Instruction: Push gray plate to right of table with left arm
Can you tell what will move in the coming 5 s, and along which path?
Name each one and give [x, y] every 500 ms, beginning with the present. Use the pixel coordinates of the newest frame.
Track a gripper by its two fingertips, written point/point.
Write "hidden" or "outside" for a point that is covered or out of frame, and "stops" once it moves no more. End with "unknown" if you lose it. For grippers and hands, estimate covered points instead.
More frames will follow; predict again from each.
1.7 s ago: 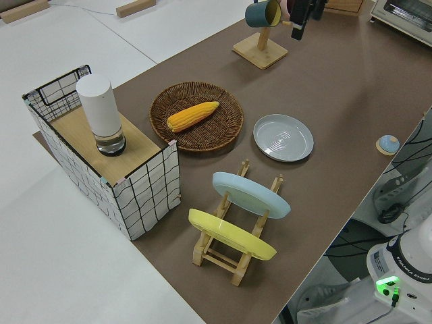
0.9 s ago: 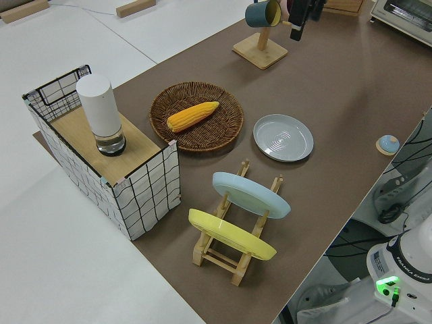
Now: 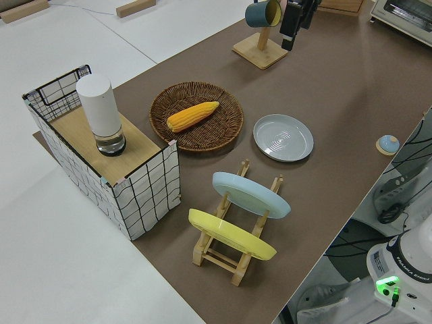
gray plate: [283, 138] [283, 138] [283, 138] [283, 138] [283, 138] [283, 138] [283, 138] [283, 139] [285, 137] [293, 128] [304, 117]
robot's left gripper: [303, 29]/[287, 49] [300, 42]/[284, 62] [284, 87]/[270, 107] [279, 110]/[265, 130] [281, 127]/[268, 147] [280, 145]/[268, 165] [279, 150]/[268, 168] [274, 160]/[272, 163] [273, 158]/[273, 159] [284, 147]/[283, 148] [294, 136]/[294, 137]

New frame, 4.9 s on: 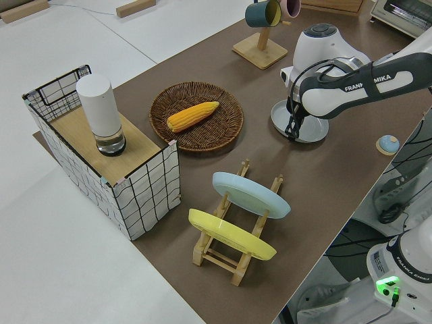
gray plate: [300, 121] [315, 108] [327, 97] [334, 90] [341, 84] [348, 78] [355, 72] [358, 69] stops
robot's left gripper: [291, 140]/[291, 141] [308, 125]/[308, 125] [323, 114]/[322, 114] [333, 106]/[333, 107] [340, 100]/[339, 101] [347, 90]/[347, 91] [355, 87]/[355, 87] [355, 83]/[355, 87] [349, 75]/[346, 93] [340, 76]/[333, 92] [317, 71]/[309, 87]

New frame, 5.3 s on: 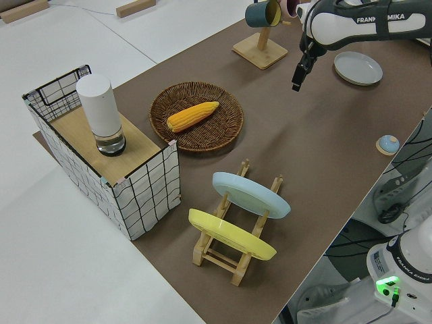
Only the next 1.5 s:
robot's left gripper: [305, 73]/[295, 90] [293, 68]/[279, 87] [308, 27]/[292, 46] [306, 18]/[289, 36]

